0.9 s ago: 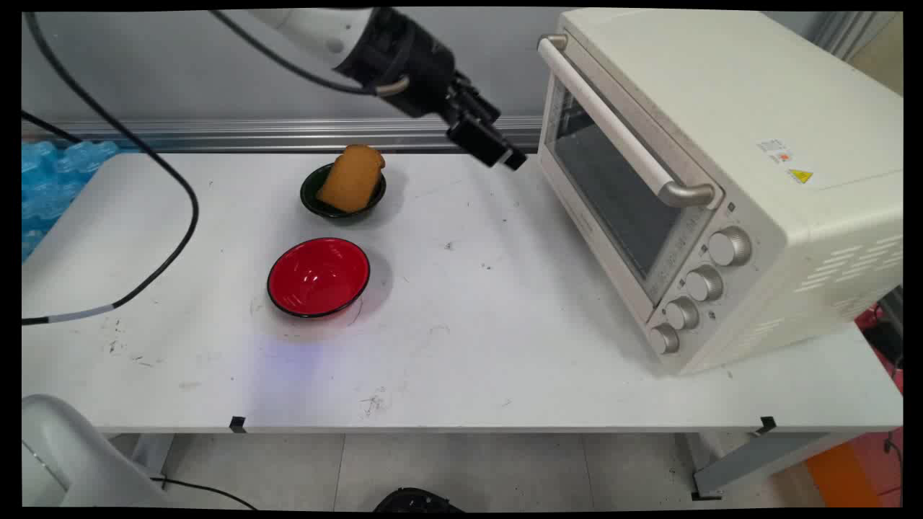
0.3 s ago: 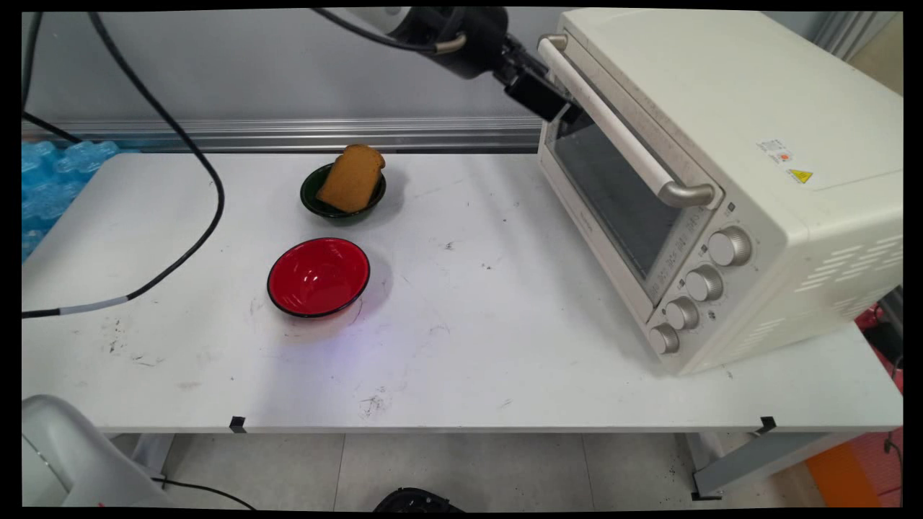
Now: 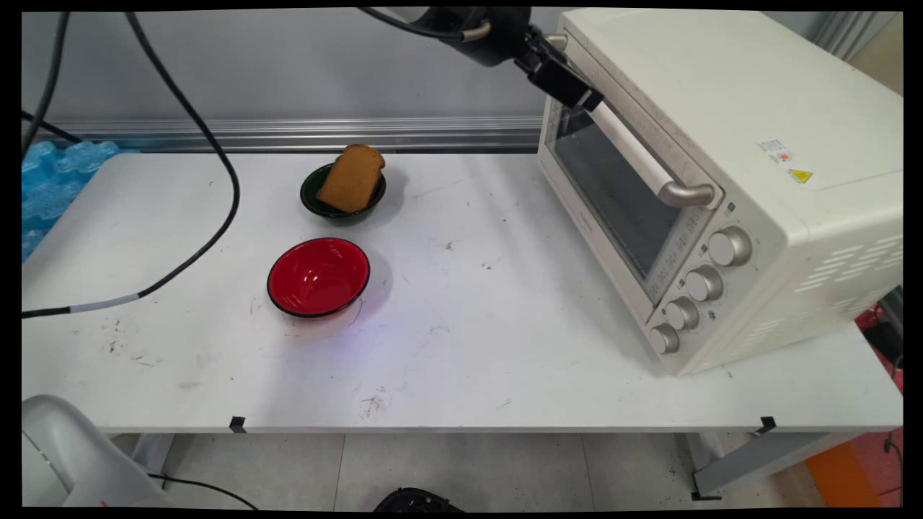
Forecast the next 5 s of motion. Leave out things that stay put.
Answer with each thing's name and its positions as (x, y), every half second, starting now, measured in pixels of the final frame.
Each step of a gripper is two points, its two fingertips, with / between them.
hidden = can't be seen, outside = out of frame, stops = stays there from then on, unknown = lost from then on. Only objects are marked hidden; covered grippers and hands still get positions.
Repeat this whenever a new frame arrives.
toaster oven glass door with handle: (616, 172) (616, 172) (616, 172) (616, 172) (612, 174) (607, 178) (599, 183) (585, 190) (574, 197) (563, 204) (553, 212)
black robot gripper: (594, 105)/(587, 94) (611, 88)/(603, 79) (617, 81)/(608, 74) (617, 91)/(609, 83) (611, 105)/(603, 96) (603, 120)/(596, 110) (588, 138)/(581, 127) (562, 161)/(556, 150) (545, 181)/(539, 168) (528, 197)/(522, 185) (512, 214)/(507, 202)

